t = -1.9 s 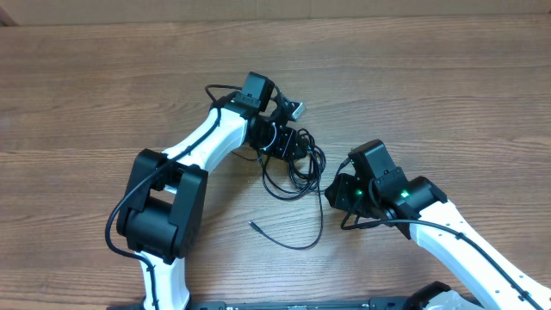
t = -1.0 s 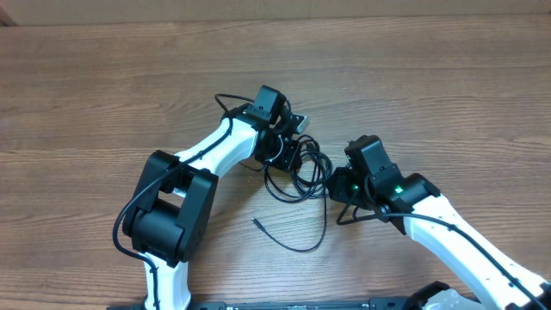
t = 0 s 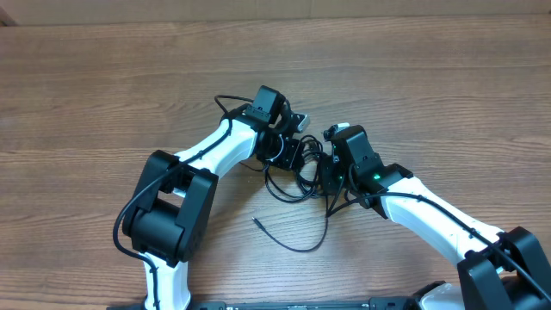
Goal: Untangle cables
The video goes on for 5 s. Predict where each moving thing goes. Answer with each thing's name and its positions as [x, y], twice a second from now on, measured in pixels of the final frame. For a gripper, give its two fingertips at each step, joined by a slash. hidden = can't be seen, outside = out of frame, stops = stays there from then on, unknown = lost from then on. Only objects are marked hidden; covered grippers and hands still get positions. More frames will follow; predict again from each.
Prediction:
robot's left gripper: [302, 163]/[303, 163] [298, 157]/[298, 157] [307, 163]/[307, 163] [307, 163]/[307, 163] [309, 163]/[309, 163] [310, 163]/[310, 163] [311, 162]/[311, 162] [309, 160]/[309, 160] [309, 160]/[310, 160] [315, 162]/[315, 162] [314, 161]/[314, 161]
robot's right gripper: [321, 167]/[328, 165] [320, 166]/[327, 165] [319, 165]/[326, 164] [320, 168]/[330, 166] [324, 166]/[330, 165] [325, 172]/[325, 172] [326, 182]/[326, 182] [342, 200]/[342, 200] [340, 204]/[350, 206] [324, 175]/[334, 173] [328, 164]/[332, 164]

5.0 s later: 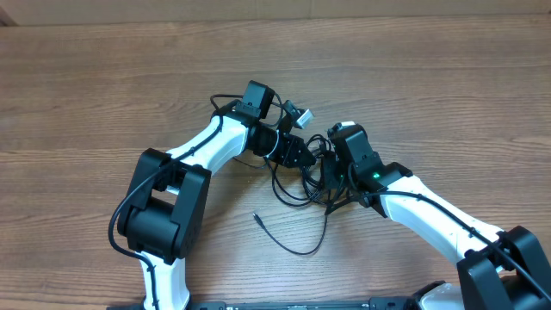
robot's right gripper: [328, 164]/[332, 164] [331, 170]/[334, 169] [333, 174]/[333, 174] [331, 175]/[332, 175] [331, 176]/[341, 175] [332, 166]/[347, 164] [326, 167]/[339, 166] [328, 164]/[329, 164] [330, 168]/[330, 168] [322, 167]/[329, 165] [322, 161]/[328, 160]

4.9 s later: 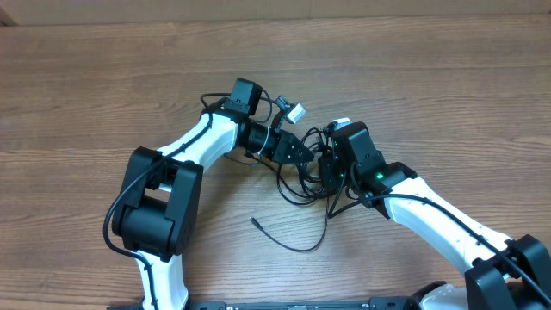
tangled black cables: [306, 174] [306, 173] [306, 175] [306, 174] [306, 173] [302, 168] [297, 161] [295, 154] [295, 146] [296, 147] [298, 149]
robot's left gripper: [313, 158]/[313, 158] [315, 158]/[315, 158] [315, 158]/[315, 158] [316, 156]/[316, 156] [312, 154]/[312, 154] [303, 148]/[303, 148] [288, 142]/[288, 142] [288, 136]/[288, 136] [286, 133]/[286, 133] [285, 134]/[285, 134] [291, 139]/[291, 139]
robot's right gripper: [322, 162]/[328, 160] [324, 160]/[331, 158] [327, 162]/[327, 162] [328, 181]/[328, 181] [335, 199]/[335, 199] [335, 195]/[339, 197] [325, 148]/[335, 153] [320, 140]/[331, 143] [314, 129]/[323, 134] [321, 138]/[329, 147] [307, 150]/[315, 157]

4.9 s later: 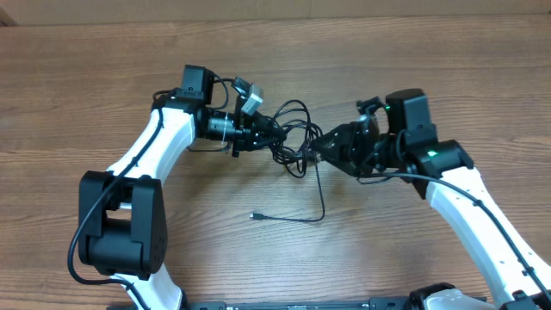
tangled black cables: [297, 148] [303, 154] [309, 160] [313, 162] [313, 164] [316, 166] [316, 164] [308, 158] [310, 155] [313, 147] [308, 146]
robot's left gripper: [287, 137]/[287, 137] [296, 144]/[296, 144] [304, 151]/[304, 151] [309, 154]/[309, 154] [309, 149]/[309, 159] [307, 147]/[307, 156] [306, 148]/[306, 150] [300, 142]/[300, 142] [293, 140]/[294, 140] [286, 137]/[286, 137] [264, 130]/[264, 130]
robot's right gripper: [311, 148]/[319, 155] [308, 137]/[315, 146] [312, 134]/[317, 144] [310, 136]/[314, 144] [313, 144]/[313, 144] [314, 148]/[314, 148] [314, 148]/[314, 148] [303, 147]/[303, 147] [318, 131]/[318, 131] [359, 120]/[359, 120] [372, 132]/[372, 132]

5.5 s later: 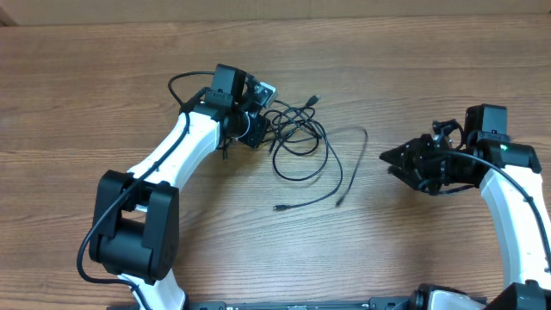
tangled black cables: [306, 146] [308, 145] [307, 141] [285, 126] [268, 100] [266, 86] [269, 80] [265, 76] [267, 77] [269, 79] [270, 84]
robot's left gripper: [262, 129]/[262, 129] [268, 130]/[268, 130] [282, 134]/[282, 134] [263, 100]/[263, 100] [242, 36]/[243, 37] [243, 23]/[244, 23] [249, 11]/[249, 12] [234, 17]/[234, 17] [238, 24]/[238, 24] [245, 30]/[245, 31] [251, 50]/[251, 50]
robot's right gripper: [384, 159]/[390, 169] [398, 169]/[411, 181] [361, 162]/[367, 167] [352, 157]/[358, 162] [346, 156]/[351, 160] [307, 126]/[312, 129] [284, 124]/[294, 128] [267, 111]/[271, 109] [265, 106]/[267, 103] [257, 76]/[267, 77] [292, 77]/[311, 87]

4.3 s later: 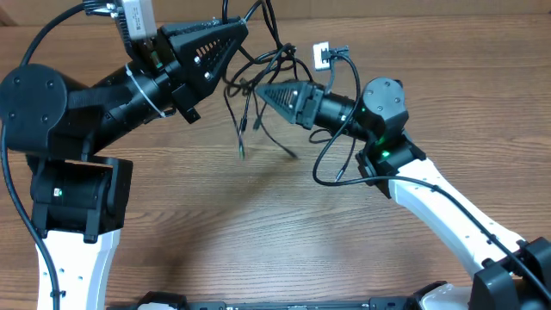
tangled black cables: [269, 77] [269, 82] [270, 86] [271, 90] [270, 115] [272, 128] [275, 133] stops
robot's left gripper: [240, 25]/[240, 26] [250, 45]/[250, 45] [246, 48]/[246, 48] [236, 41]/[236, 41] [255, 61]/[255, 61] [267, 76]/[267, 77] [277, 94]/[277, 94] stops
robot's right gripper: [260, 87]/[265, 86] [270, 70]/[286, 76] [332, 99]/[353, 112] [372, 135]/[403, 156] [352, 149]/[371, 160] [331, 121]/[334, 130] [305, 121]/[306, 125] [292, 125]/[293, 127] [291, 119]/[293, 124] [283, 120]/[285, 125] [281, 121]/[282, 129]

